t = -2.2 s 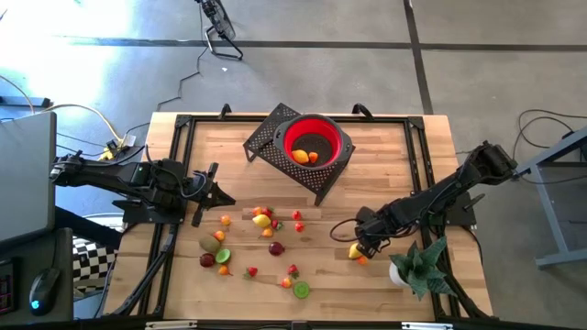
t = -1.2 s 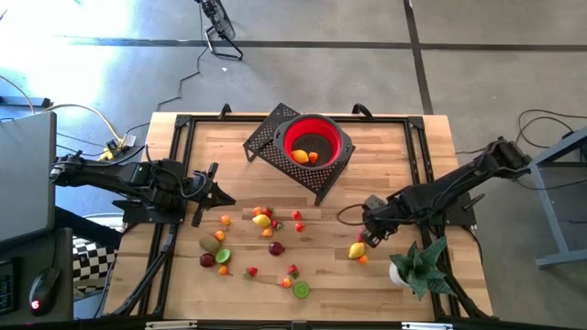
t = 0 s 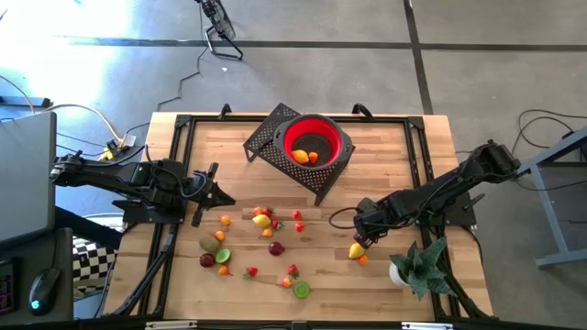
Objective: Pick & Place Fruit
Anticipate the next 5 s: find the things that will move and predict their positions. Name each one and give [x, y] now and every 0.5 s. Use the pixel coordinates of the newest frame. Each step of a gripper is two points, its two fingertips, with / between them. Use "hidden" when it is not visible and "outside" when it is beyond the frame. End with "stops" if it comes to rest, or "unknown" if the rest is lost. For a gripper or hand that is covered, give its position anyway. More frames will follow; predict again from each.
red strawberry: hidden hidden hidden hidden [354, 218] [336, 191] [322, 147] [316, 130] [309, 139] [318, 140] [318, 141]
robot's left gripper: [236, 202]/[235, 204] [236, 202]/[235, 204] [236, 202]/[235, 204] [236, 202]/[235, 204] [236, 202]/[235, 204] [236, 202]/[235, 204] [237, 200]/[237, 201] [238, 191]/[238, 192] stops
robot's right gripper: [368, 233]/[371, 229] [368, 232]/[371, 230] [369, 232]/[370, 231] [368, 229]/[368, 229] [360, 215]/[360, 215] [344, 188]/[344, 188] [331, 146]/[331, 146] [324, 131]/[324, 131] [314, 136]/[314, 136] [322, 139]/[322, 139] [322, 136]/[324, 134]

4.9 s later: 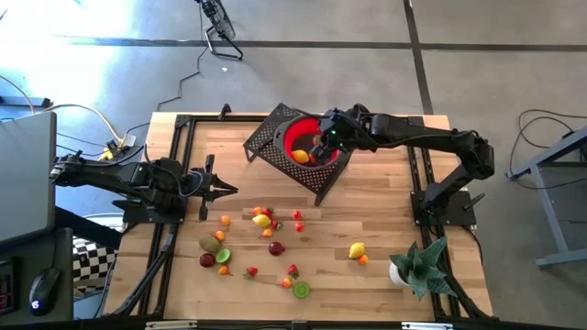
robot's right gripper: [321, 138]/[322, 137] [319, 143]/[322, 138] [339, 161]/[339, 161] [347, 191]/[347, 191] [363, 220]/[363, 220] [358, 228]/[358, 219] [356, 241]/[354, 223] [353, 251]/[351, 234] [356, 255]/[354, 238] [359, 258]/[357, 242] [358, 259]/[356, 243]

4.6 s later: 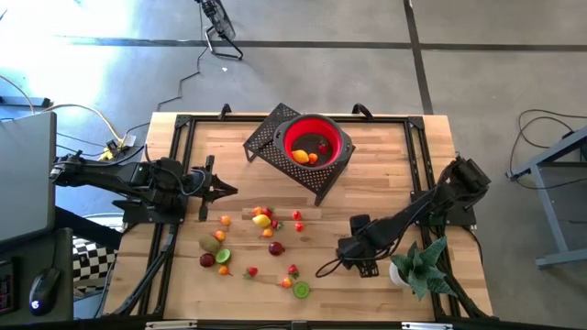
yellow lemon: hidden hidden hidden hidden [347, 242] [347, 228] [340, 190] [331, 153] [320, 138] [313, 130] [312, 135]
robot's right gripper: [359, 258]/[357, 242] [358, 259]/[356, 243] [358, 258]/[356, 246] [358, 263]/[356, 250] [348, 253]/[347, 240] [347, 238]/[345, 225] [336, 197]/[338, 183] [327, 158]/[332, 145] [320, 143]/[325, 130] [305, 130]/[311, 119] [309, 133]/[314, 123]

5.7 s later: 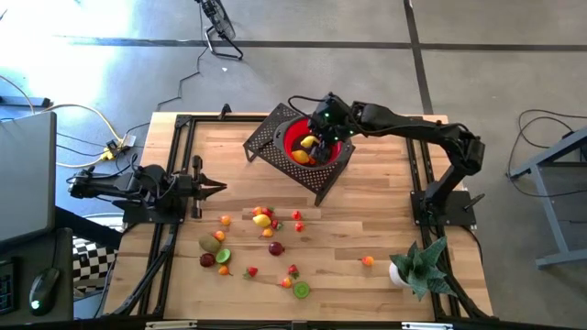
yellow lemon: [310, 142] [314, 142] [320, 142] stops
robot's right gripper: [307, 149]/[312, 139] [307, 146]/[311, 133] [321, 137]/[324, 127] [343, 164]/[343, 159] [354, 189]/[355, 186] [364, 206]/[365, 203] [362, 229]/[363, 226] [364, 247]/[365, 247] [360, 256]/[360, 256] [358, 253]/[359, 249] [358, 259]/[360, 247]

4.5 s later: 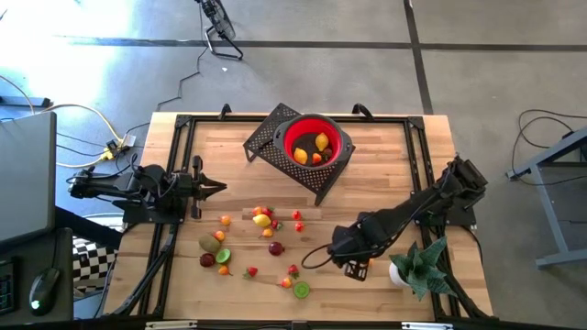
robot's right gripper: [358, 253]/[359, 249] [358, 259]/[360, 247] [357, 260]/[360, 250] [359, 260]/[362, 250] [359, 262]/[362, 252] [361, 265]/[364, 256] [361, 262]/[363, 256] [361, 259]/[362, 257] [360, 258]/[360, 258] [350, 247]/[350, 247] [340, 234]/[340, 234]

